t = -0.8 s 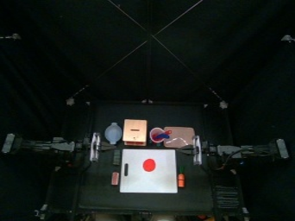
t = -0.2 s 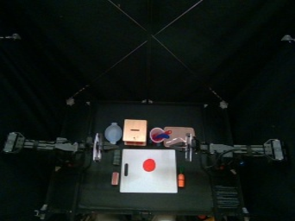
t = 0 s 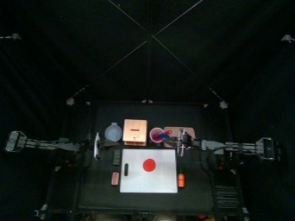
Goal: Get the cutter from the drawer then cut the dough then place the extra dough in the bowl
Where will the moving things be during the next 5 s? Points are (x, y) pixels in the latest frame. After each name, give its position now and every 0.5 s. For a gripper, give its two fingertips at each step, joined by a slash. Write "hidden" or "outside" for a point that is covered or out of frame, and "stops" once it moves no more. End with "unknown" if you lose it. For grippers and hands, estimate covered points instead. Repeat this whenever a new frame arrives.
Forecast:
left gripper: (119, 143)/(119, 144) (126, 144)/(127, 145) (132, 144)/(132, 145) (134, 144)/(135, 146) (135, 144)/(137, 146) (134, 144)/(137, 147) (134, 144)/(137, 148) (135, 144)/(137, 146) (135, 145)/(136, 146) (136, 147)/(136, 148) (136, 150)/(137, 151)
right gripper: (162, 140)/(162, 141) (142, 134)/(142, 134) (130, 129)/(130, 130) stops

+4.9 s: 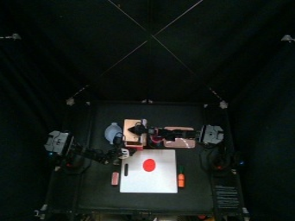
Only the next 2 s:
wooden drawer with red front: (135, 139) (134, 143) (134, 145) stops
left gripper: (136, 149)/(137, 150) (136, 153)/(137, 153) (136, 155)/(137, 156) stops

